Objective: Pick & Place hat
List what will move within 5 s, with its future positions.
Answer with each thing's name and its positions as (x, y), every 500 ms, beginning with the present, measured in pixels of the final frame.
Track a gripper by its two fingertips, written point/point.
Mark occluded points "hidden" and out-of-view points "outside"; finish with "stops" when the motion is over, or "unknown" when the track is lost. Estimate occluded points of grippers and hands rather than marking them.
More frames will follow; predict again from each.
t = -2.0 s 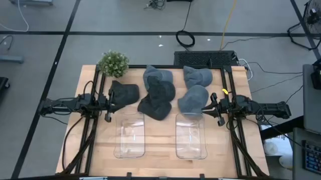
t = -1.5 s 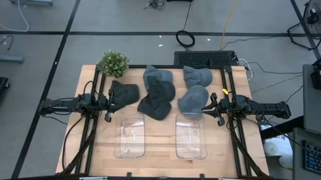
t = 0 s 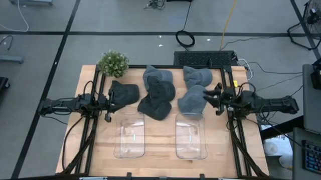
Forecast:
blue-gray baseball cap: (193, 100) (193, 100) (193, 100) (188, 107) (186, 109) (186, 110) (185, 101) (185, 89) (182, 94) (175, 100) (174, 110)
black baseball cap: (161, 91) (161, 91) (161, 91) (161, 91) (161, 91) (161, 91) (157, 90) (151, 88) stops
clear plastic bin: (191, 136) (191, 136) (191, 136) (188, 142) (187, 145) stops
robot's left gripper: (126, 105)/(125, 107) (126, 105)/(125, 106) (126, 105)/(125, 106) (126, 105)/(125, 106) (126, 105)/(125, 106) (126, 105)/(125, 106) (126, 105)/(125, 106) (126, 105)/(125, 106) (126, 105)/(125, 107) (124, 103)/(124, 105) (123, 93)/(122, 94)
robot's right gripper: (201, 96)/(201, 92) (201, 87)/(207, 83) (201, 90)/(207, 87) (196, 98)/(199, 97) (195, 99)/(197, 97) (195, 102)/(197, 100) (192, 96)/(192, 96) (200, 82)/(200, 82) (202, 92)/(202, 92) (198, 99)/(198, 99) (196, 107)/(196, 107)

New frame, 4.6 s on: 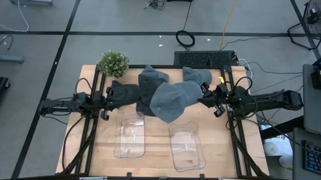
blue-gray baseball cap: (175, 100) (174, 112) (172, 102) (171, 94) (172, 100) (169, 93) (168, 93) (146, 112) (151, 122) (155, 128) (154, 131)
robot's left gripper: (123, 101)/(122, 103) (125, 94)/(124, 94) (141, 100)/(139, 104) (160, 97)/(160, 105) (160, 95)/(160, 102) (161, 105)/(159, 110) (160, 108)/(160, 109) (148, 115)/(148, 115) (147, 129)/(147, 129) (151, 138)/(151, 138) (152, 139)/(152, 139)
robot's right gripper: (197, 98)/(197, 98) (196, 110)/(196, 110) (192, 104)/(192, 104) (189, 99)/(189, 99) (191, 105)/(191, 105) (189, 97)/(189, 97) (187, 98)/(187, 98) (182, 105)/(181, 100) (172, 117)/(171, 110) (170, 124)/(166, 119) (171, 128)/(166, 123)

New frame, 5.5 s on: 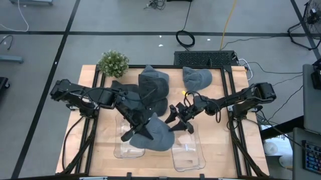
blue-gray baseball cap: (153, 134) (155, 133) (156, 128) (156, 110) (163, 96) (164, 101) (158, 102) (134, 99) (129, 120) (130, 129) (131, 134)
robot's left gripper: (153, 138)/(153, 138) (153, 138)/(153, 138) (160, 118)/(158, 125) (134, 83)/(138, 92) (146, 100)/(147, 109) (155, 103)/(154, 112) (153, 113)/(152, 113) (132, 105)/(132, 105) (130, 130)/(130, 130) (131, 137)/(132, 137) (131, 137)/(132, 141)
robot's right gripper: (168, 131)/(164, 126) (168, 137)/(165, 134) (166, 138)/(166, 138) (161, 122)/(161, 122) (167, 108)/(167, 108) (167, 117)/(167, 117) (164, 116)/(163, 114) (172, 115)/(170, 105) (186, 109)/(184, 99) stops

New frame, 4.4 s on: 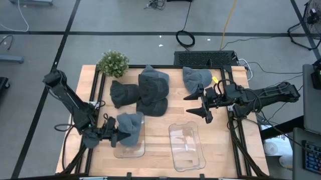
blue-gray baseball cap: (130, 128) (130, 134) (133, 135) (136, 136) (139, 136) (140, 136) (141, 134) (142, 129) (143, 125) (146, 126) (150, 130)
clear plastic bin: (130, 135) (130, 135) (130, 135) (130, 135) (130, 135) (130, 135) (134, 135) (142, 134) (149, 133) (153, 133) (153, 133)
robot's left gripper: (131, 136)/(131, 136) (131, 138)/(132, 140) (129, 137)/(130, 143) (126, 133)/(127, 139) (133, 146)/(134, 151) (134, 143)/(136, 149) (130, 139)/(133, 144) (132, 137)/(135, 141) (142, 135)/(142, 135) (141, 132)/(141, 132) (143, 138)/(143, 138)

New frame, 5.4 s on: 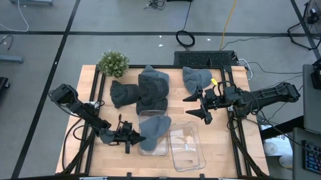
blue-gray baseball cap: (154, 132) (153, 133) (153, 134) (153, 135) (153, 135) (153, 136) (156, 136) (154, 137) (147, 142) (145, 143) (144, 147)
clear plastic bin: (153, 133) (153, 133) (153, 133) (153, 133) (153, 133) (154, 133) (155, 133) (153, 134) (146, 138) (144, 139) (142, 143)
robot's left gripper: (146, 138)/(146, 139) (146, 134)/(146, 140) (138, 127)/(141, 135) (136, 129)/(136, 137) (147, 147)/(145, 154) (154, 140)/(154, 140) (152, 138)/(152, 138) (141, 142)/(141, 142) (132, 145)/(132, 145) (138, 162)/(138, 162) (140, 140)/(140, 140)

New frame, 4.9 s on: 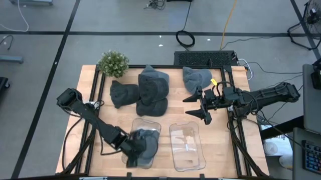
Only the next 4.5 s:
blue-gray baseball cap: (144, 147) (144, 147) (142, 141) stops
blue-gray baseball cap: (197, 80) (197, 80) (197, 80) (197, 80) (197, 80) (197, 80) (197, 80) (192, 78) (184, 75) (177, 69)
clear plastic bin: (142, 143) (142, 143) (139, 137) stops
robot's left gripper: (141, 151)/(141, 151) (143, 122)/(143, 122) (134, 119)/(134, 119) (139, 121)/(139, 121) (142, 113)/(143, 117) (141, 106)/(143, 116) (140, 102)/(143, 111) (140, 101)/(143, 110) (147, 95)/(151, 103) (159, 82)/(163, 86)
robot's right gripper: (185, 112)/(183, 102) (185, 112)/(183, 102) (185, 114)/(183, 103) (184, 97)/(186, 89) (192, 78)/(197, 72) (191, 86)/(195, 79) (193, 88)/(196, 83) (194, 81)/(194, 81) (187, 77)/(187, 77) (181, 70)/(181, 70)

